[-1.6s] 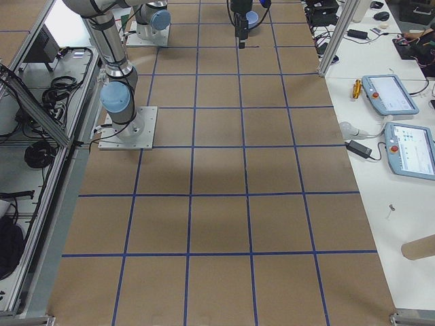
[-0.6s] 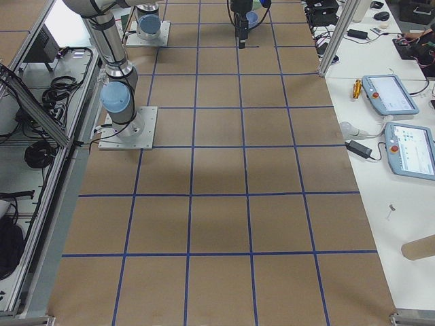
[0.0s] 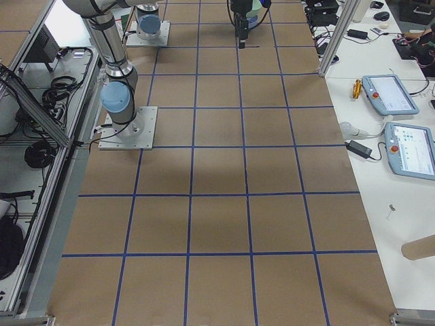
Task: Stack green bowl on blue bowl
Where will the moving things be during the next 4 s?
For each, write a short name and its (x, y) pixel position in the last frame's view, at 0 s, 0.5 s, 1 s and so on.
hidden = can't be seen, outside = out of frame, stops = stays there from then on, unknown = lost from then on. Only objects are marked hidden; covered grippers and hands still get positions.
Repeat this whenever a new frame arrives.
green bowl: (255, 4) (254, 8) (252, 13) (251, 16) stops

